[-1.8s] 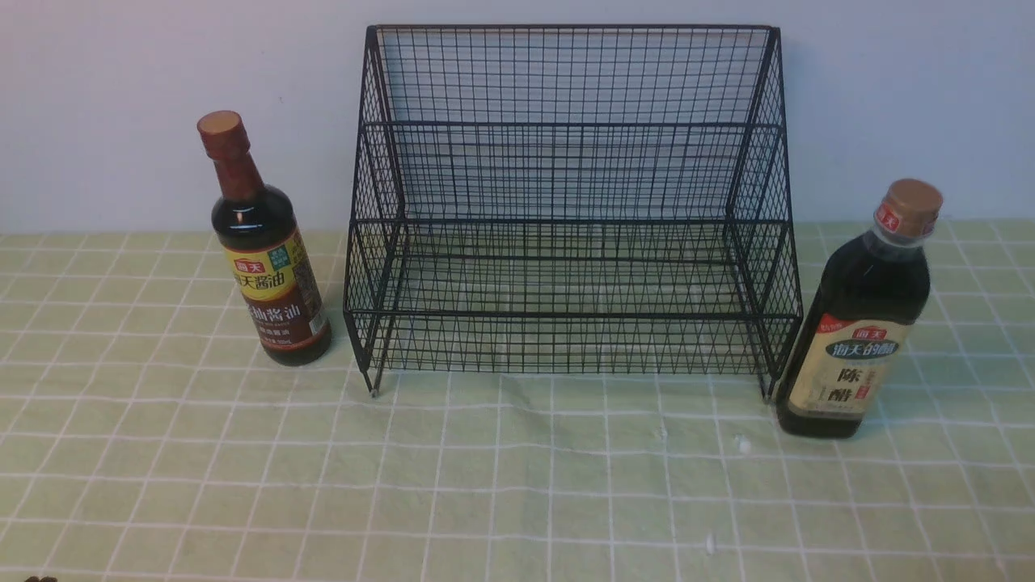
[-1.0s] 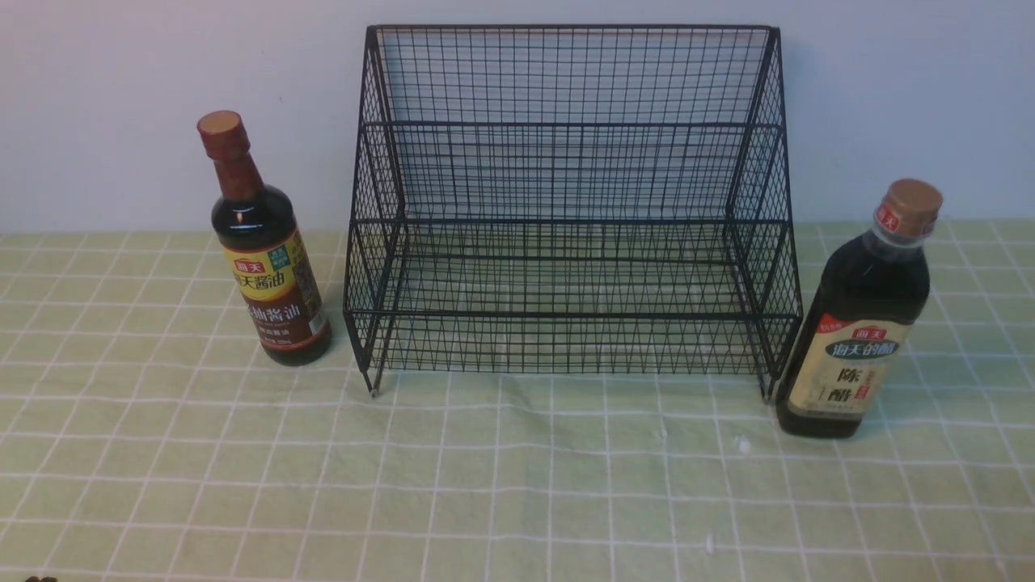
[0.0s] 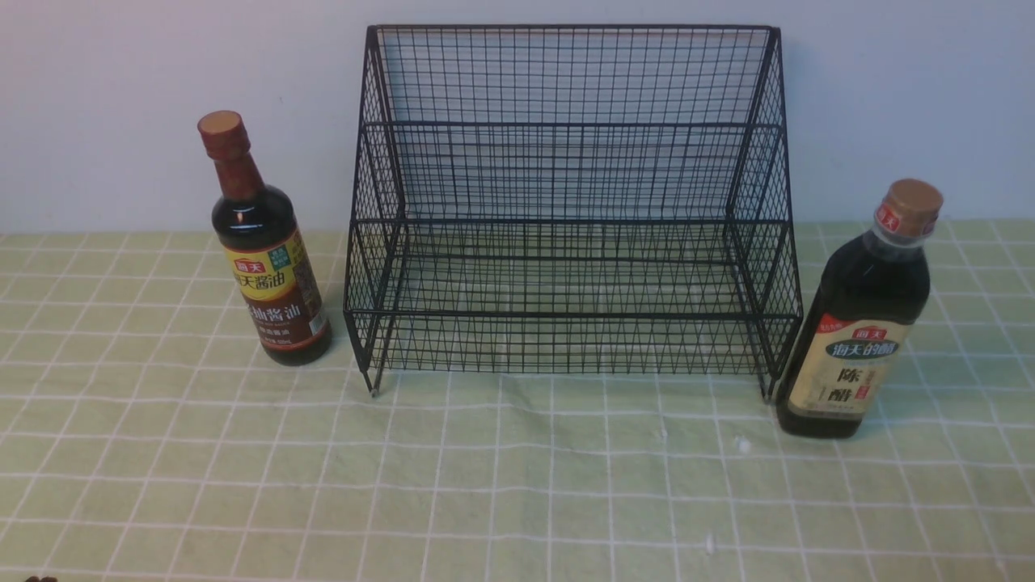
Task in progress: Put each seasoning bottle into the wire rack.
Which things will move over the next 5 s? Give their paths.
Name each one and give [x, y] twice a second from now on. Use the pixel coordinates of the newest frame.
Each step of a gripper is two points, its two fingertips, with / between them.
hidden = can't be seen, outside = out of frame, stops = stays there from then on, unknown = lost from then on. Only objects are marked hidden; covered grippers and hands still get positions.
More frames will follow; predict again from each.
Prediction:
dark vinegar bottle with beige label: [859, 320] [859, 320] [859, 320] [859, 320] [859, 320] [857, 321] [921, 261] [889, 165] [762, 74] [743, 134] [724, 165]
robot's right gripper: outside outside outside outside [904, 157]/[946, 150] [849, 228]/[919, 219] [925, 194]/[981, 184] outside outside outside [722, 68]/[765, 66]

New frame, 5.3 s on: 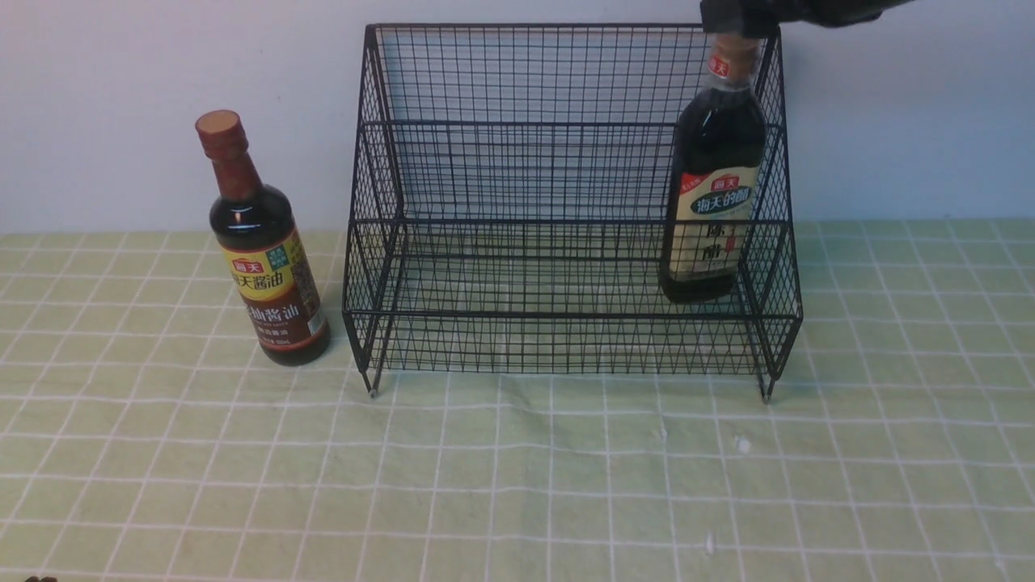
robot's left gripper: outside outside outside outside outside outside outside outside outside outside [102, 60]/[203, 68]
robot's right gripper: [709, 10]/[769, 8] outside outside outside outside outside stops

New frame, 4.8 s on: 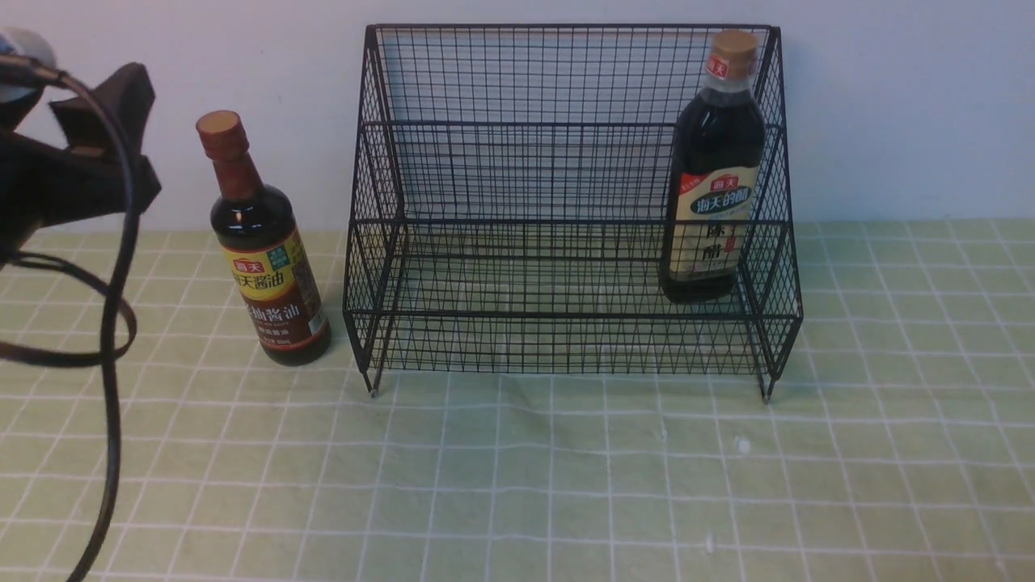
soy sauce bottle with yellow label: [264, 251] [264, 251] [263, 251] [239, 211] [192, 45] [374, 35] [411, 112] [439, 178] [443, 188] stops
robot's left gripper: [53, 71]/[149, 80] [170, 61]/[257, 67] [219, 130]/[286, 132] [231, 143]/[262, 144] outside outside outside [446, 84]/[478, 90] [429, 85]/[474, 92] outside [127, 53]/[127, 53]

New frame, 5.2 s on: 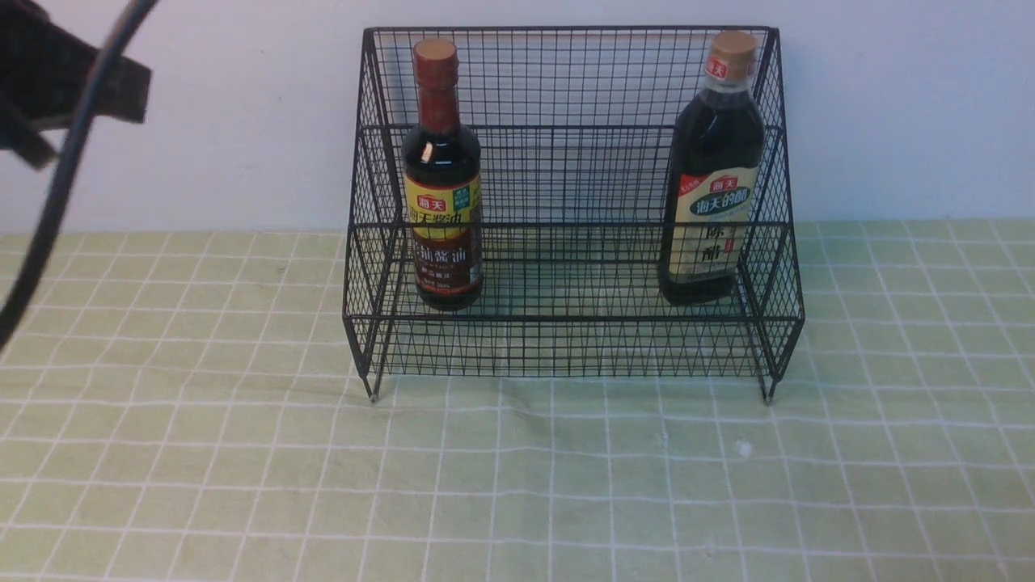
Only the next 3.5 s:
robot's left gripper: [74, 100]/[74, 100] outside outside outside outside outside stops

